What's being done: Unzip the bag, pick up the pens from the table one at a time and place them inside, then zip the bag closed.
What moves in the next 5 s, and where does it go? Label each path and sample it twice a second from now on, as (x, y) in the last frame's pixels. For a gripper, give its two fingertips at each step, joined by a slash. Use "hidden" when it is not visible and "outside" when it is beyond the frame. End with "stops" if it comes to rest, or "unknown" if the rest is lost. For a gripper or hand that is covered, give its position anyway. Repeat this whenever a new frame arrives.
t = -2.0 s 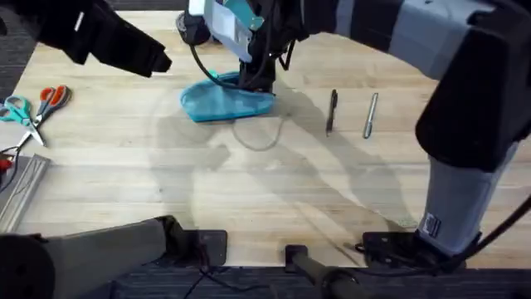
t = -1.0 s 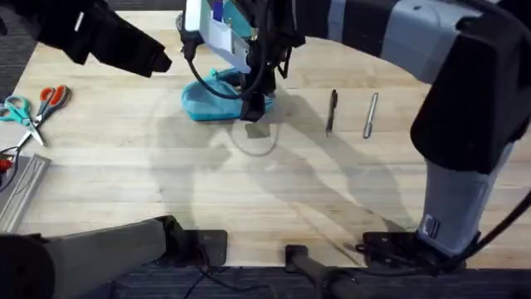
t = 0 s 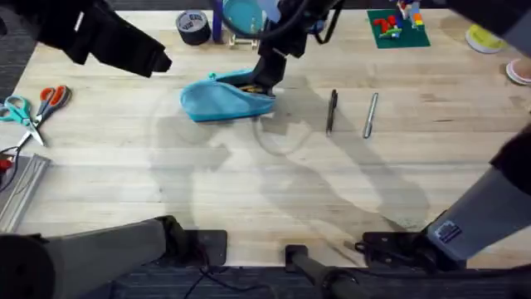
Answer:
robot's right gripper: (252, 78)/(262, 41) (267, 38)/outside outside outside (346, 33)/(401, 42) (334, 47)/(376, 65) (325, 75)/(360, 92) (317, 89)/(350, 104) (312, 99)/(343, 113) (312, 102)/(340, 115) (325, 109)/(325, 109)

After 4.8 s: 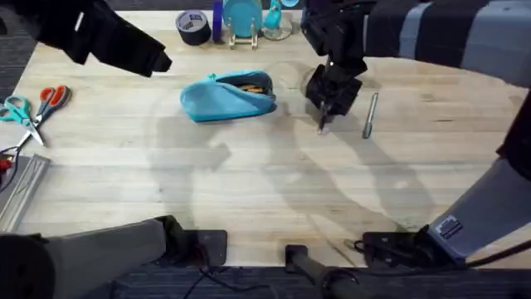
black pen: (326, 111) (319, 109) (300, 106) (300, 68) (290, 55) (268, 63) (249, 81) (243, 85) (241, 81) (240, 84) (236, 89)
robot's right gripper: (320, 107)/(329, 111) (319, 108)/(319, 108) (300, 102)/(300, 102) (297, 61)/(297, 61) (286, 53)/(286, 53) (263, 66)/(263, 66) (248, 83)/(248, 83) (245, 92)/(245, 92) (244, 81)/(244, 81) (240, 86)/(240, 86) (237, 109)/(235, 73)

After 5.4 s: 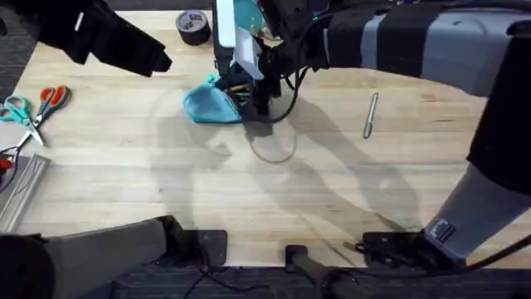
silver pen: (371, 115) (371, 115) (371, 115) (371, 115) (371, 115) (371, 115) (371, 115) (371, 115) (371, 115) (373, 114) (362, 103)
robot's right gripper: (237, 109)/(235, 73) (241, 48)/(263, 10) (308, 23)/(355, 5) (360, 48)/(418, 42) (390, 63)/(448, 71) (385, 67)/(432, 83) (371, 94)/(408, 111) (358, 108)/(392, 123) (358, 108)/(386, 121) (373, 113)/(373, 114) (366, 107)/(366, 107)

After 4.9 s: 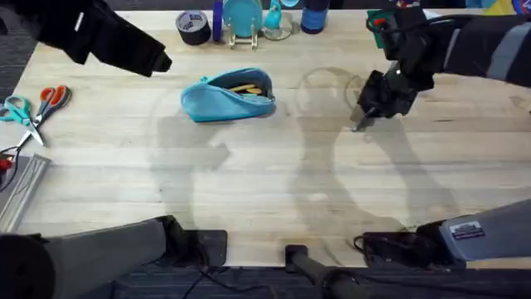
silver pen: (369, 112) (334, 69) (300, 26) (262, 35) (254, 46) (252, 72) (249, 77) (246, 83) (244, 88) (244, 91) (244, 98)
robot's right gripper: (370, 111)/(370, 111) (359, 52)/(359, 52) (298, 24)/(298, 24) (258, 34)/(258, 34) (256, 49)/(256, 49) (250, 79)/(250, 79) (242, 92)/(242, 91) (242, 83)/(242, 83) (246, 90)/(246, 90) (246, 99)/(246, 83) (247, 110)/(246, 74)

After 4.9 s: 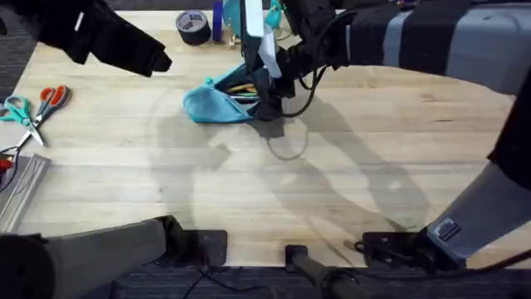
robot's left gripper: (128, 28)/(168, 59) (128, 28)/(168, 59) (128, 28)/(168, 59) (128, 28)/(167, 59) (128, 28)/(167, 59) (127, 19)/(157, 67) outside/(134, 63) (137, 17)/(146, 68) (151, 53)/(154, 97) (164, 71)/(168, 110) (171, 74)/(175, 109)
robot's right gripper: (247, 110)/(246, 74) (240, 102)/(246, 69) (231, 61)/(255, 34) (247, 58)/(283, 48) stops

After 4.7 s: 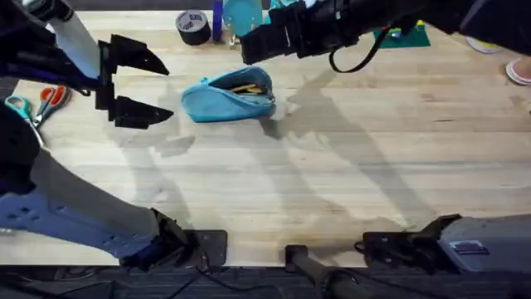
robot's left gripper: (169, 73)/(172, 109) (171, 74)/(175, 108) (169, 64)/(176, 99) (191, 58)/(197, 91) (189, 67)/(195, 97) (170, 74)/(178, 102) stops
robot's right gripper: (248, 57)/(284, 50) (248, 57)/(284, 50) (248, 57)/(284, 50) (247, 56)/(284, 50) (247, 56)/(284, 50) (247, 54)/(284, 51) (244, 48)/(282, 47) (221, 5)/(271, 8) (195, 15)/(245, 14) (185, 53)/(228, 52) (181, 58)/(222, 58)

